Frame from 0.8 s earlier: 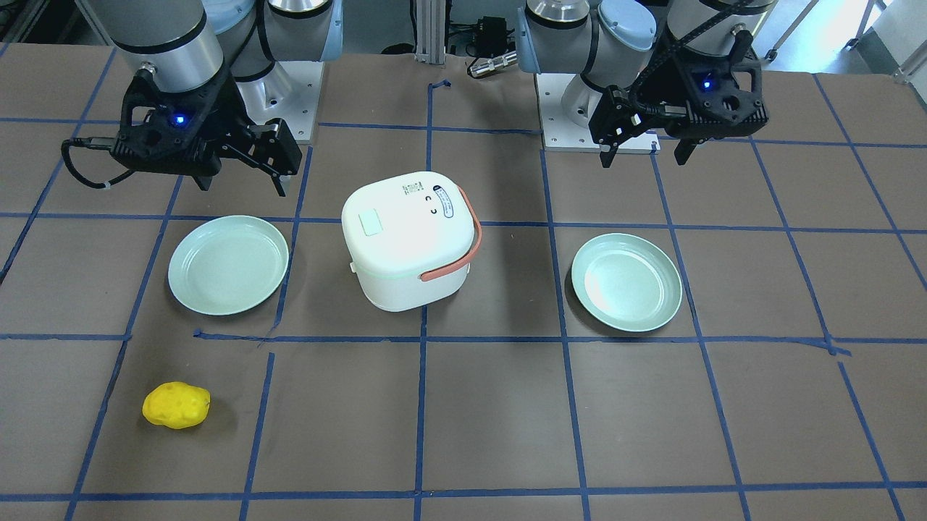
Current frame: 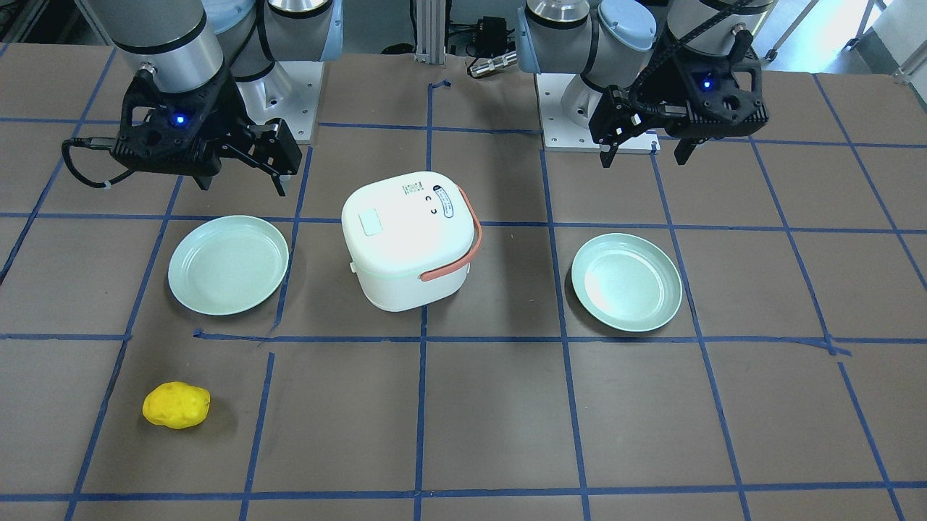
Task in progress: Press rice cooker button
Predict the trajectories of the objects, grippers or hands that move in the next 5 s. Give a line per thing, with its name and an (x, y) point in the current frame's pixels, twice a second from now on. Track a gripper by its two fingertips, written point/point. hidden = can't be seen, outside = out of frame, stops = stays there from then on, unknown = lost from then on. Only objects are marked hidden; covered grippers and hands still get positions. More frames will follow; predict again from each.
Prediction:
robot's right gripper: (282, 191)/(211, 185) (279, 189)/(208, 182) (281, 187)/(209, 180) (293, 184)/(223, 179) (325, 191)/(282, 191) (348, 202)/(334, 202) (355, 206)/(355, 206) (358, 209)/(357, 209) (364, 212)/(364, 212) stops

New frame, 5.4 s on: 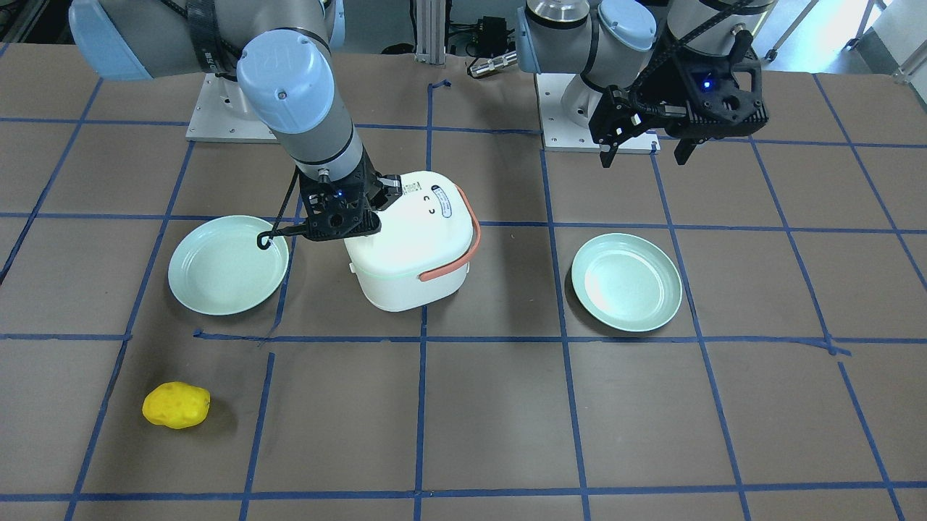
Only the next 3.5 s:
robot's right gripper: (368, 219)/(368, 219) (375, 218)/(374, 218) (377, 206)/(352, 206) (346, 208)/(273, 199) (300, 219)/(225, 203) (273, 222)/(196, 209) (240, 223)/(163, 214) (225, 214)/(150, 202)

